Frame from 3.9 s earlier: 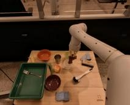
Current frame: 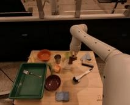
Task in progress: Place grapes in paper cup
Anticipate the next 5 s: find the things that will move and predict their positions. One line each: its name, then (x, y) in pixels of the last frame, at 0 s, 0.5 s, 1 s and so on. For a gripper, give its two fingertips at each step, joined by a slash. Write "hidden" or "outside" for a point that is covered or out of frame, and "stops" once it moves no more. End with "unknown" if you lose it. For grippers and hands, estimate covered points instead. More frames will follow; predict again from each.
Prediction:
dark red grapes: (72, 60) (72, 60) (72, 60) (72, 60) (71, 60) (69, 60) (68, 61) (68, 62) stops
robot gripper: (72, 58)/(75, 58) (72, 58)/(75, 58) (72, 58)/(75, 58) (71, 58)/(74, 58) (70, 58)/(72, 58) (68, 58)/(71, 58) (67, 58)/(70, 59) (66, 59)/(70, 59) (60, 57)/(76, 60) stops

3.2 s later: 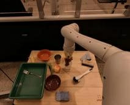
robot gripper: (67, 59)/(70, 59) (63, 58)/(73, 59) (60, 57)/(76, 60) stops

